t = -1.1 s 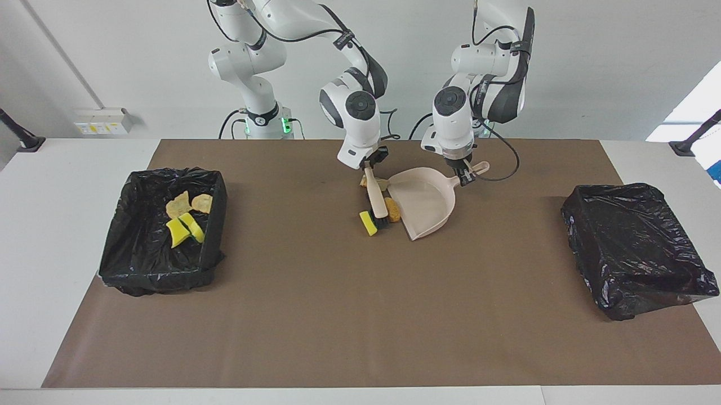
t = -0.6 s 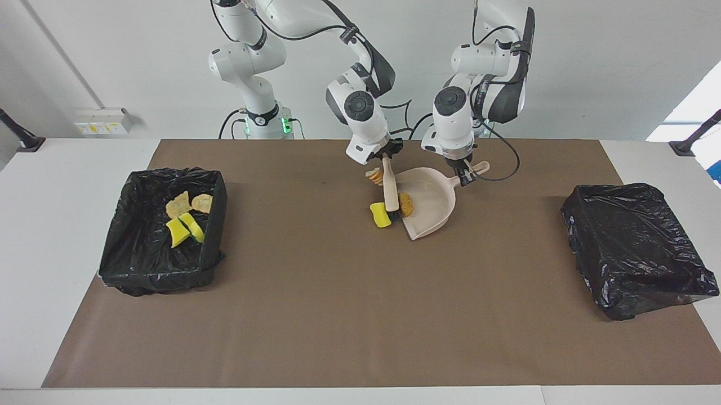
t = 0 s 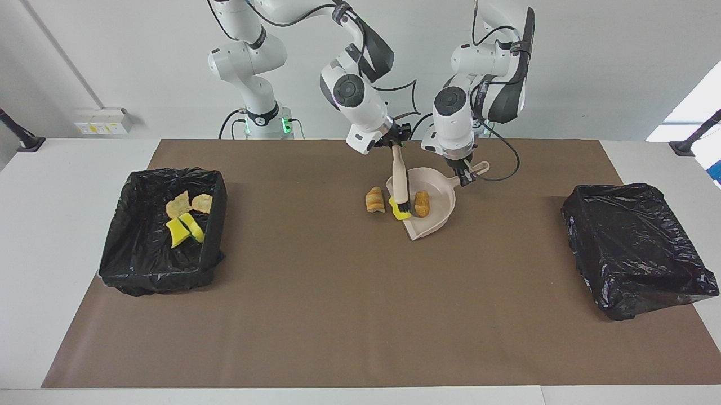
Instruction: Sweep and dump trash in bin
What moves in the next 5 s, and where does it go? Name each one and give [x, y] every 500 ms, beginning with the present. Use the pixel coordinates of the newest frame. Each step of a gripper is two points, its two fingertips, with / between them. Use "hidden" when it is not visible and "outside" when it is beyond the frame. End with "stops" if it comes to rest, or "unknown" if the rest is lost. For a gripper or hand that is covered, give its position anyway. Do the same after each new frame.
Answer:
wooden-handled brush: [400, 179] [354, 191] [386, 183] [397, 181] [380, 184] [389, 167] [398, 167] stops
beige dustpan: [426, 199] [426, 199] [428, 197] [432, 196] [437, 197] [506, 198] [584, 191] [643, 194] [694, 209] [699, 211] [669, 220]
yellow sponge piece: [399, 209] [406, 202] [415, 201] [430, 202] [435, 204] [508, 204] [590, 195] [647, 198] [672, 209] [640, 215] hidden
striped croissant piece: [375, 200] [380, 199] [399, 195] [415, 192] [417, 194] [485, 195] [561, 185] [615, 189] [635, 209] [604, 214] hidden
golden-brown nugget: [421, 202] [425, 202] [430, 202] [444, 204] [451, 207] [528, 208] [612, 198] [673, 200] [698, 214] [643, 227] hidden
robot's left gripper: [459, 179]/[464, 186] [459, 179]/[464, 186] [464, 181]/[467, 189] [466, 183]/[469, 191] [479, 190]/[482, 198] [548, 186]/[553, 194] [642, 167]/[651, 175] outside outside outside outside
robot's right gripper: [366, 149]/[374, 147] [337, 163]/[345, 162] [379, 154]/[387, 152] [391, 153]/[398, 151] [367, 153]/[375, 151] [376, 139]/[385, 138] [390, 146]/[398, 145] [383, 147]/[402, 146] [360, 142]/[390, 140] [313, 144]/[347, 139] [304, 147]/[339, 142]

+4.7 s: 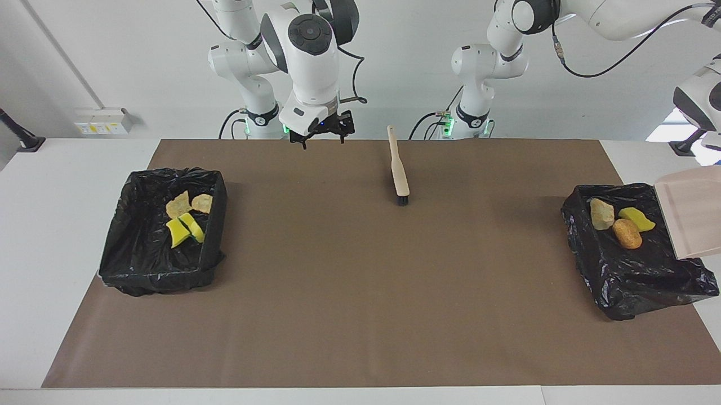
beige dustpan: [701, 211] [650, 225] [532, 250] [476, 257] [426, 264] [391, 272] stops
robot's left gripper: outside [718, 190]/outside [569, 210]/[579, 218] [466, 218]/[476, 223] [416, 214]/[427, 216] [384, 229]/[395, 229] [385, 231]/[399, 232] [396, 223]/[430, 224] [475, 183]/[514, 185] [542, 129]/[585, 132] [537, 123]/[580, 126]
robot's right gripper: [306, 147]/[340, 142] [295, 151]/[329, 146] [220, 159]/[258, 154] [167, 160]/[207, 161] [166, 151]/[206, 155] [173, 151]/[212, 154] stops

